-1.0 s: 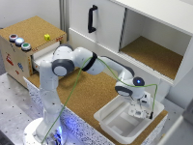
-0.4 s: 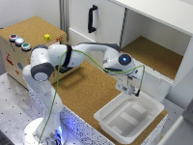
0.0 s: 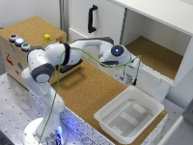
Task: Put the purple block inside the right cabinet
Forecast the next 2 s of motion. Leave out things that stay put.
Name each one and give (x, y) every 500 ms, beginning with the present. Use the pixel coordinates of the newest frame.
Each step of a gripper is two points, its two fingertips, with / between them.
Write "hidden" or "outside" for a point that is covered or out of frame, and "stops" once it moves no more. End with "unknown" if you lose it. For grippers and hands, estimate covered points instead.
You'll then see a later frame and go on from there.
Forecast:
gripper: (133, 65)/(129, 63) (137, 59)/(133, 57) (144, 57)/(140, 56) (147, 57)/(141, 55) (146, 54)/(136, 51)

